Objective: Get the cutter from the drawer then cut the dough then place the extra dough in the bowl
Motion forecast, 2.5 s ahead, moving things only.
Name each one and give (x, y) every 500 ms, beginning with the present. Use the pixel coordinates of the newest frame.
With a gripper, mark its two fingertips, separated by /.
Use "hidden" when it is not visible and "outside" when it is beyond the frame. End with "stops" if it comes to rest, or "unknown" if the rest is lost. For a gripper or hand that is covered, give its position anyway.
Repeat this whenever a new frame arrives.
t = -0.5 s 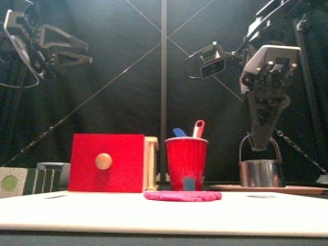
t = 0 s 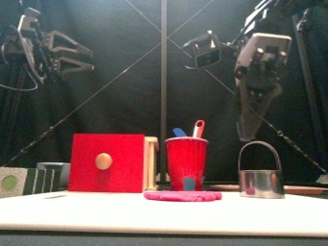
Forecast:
robot's left gripper: (88, 70)/(85, 53) (101, 96)/(108, 84) (122, 103)/(123, 101) (137, 134)/(137, 134) (136, 148)/(136, 148) (136, 152)/(136, 151)
robot's right gripper: (247, 123)/(242, 130) (163, 96)/(166, 102) (141, 107)/(142, 107) (124, 125)/(124, 125) (108, 148)/(108, 148) (104, 150)/(104, 150)

